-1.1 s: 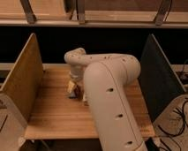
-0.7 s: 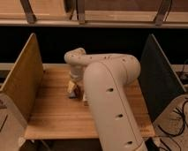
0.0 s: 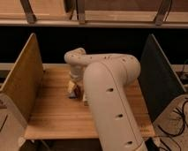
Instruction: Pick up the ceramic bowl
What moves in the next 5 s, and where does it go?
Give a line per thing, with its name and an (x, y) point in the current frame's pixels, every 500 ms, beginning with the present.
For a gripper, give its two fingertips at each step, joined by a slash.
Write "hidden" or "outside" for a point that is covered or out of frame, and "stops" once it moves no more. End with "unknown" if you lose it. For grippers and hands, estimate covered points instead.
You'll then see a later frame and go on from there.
red-brown ceramic bowl: hidden hidden hidden hidden hidden (100, 78) (100, 78) (101, 78) (102, 78) (103, 77) (103, 75)
white plastic bottle: (87, 93) (87, 93) (87, 93) hidden hidden (87, 93) (87, 93) (87, 93) (88, 92) (90, 91) (90, 90)
robot's right gripper: (71, 94)/(83, 84) (71, 94)/(83, 84) (71, 94)/(83, 84) (65, 85)/(75, 71) (73, 79)/(84, 64) (81, 76)/(94, 66) (83, 75)/(97, 67) (86, 80)/(99, 72) (85, 85)/(97, 79) (89, 83)/(94, 81) (91, 78)/(92, 77)

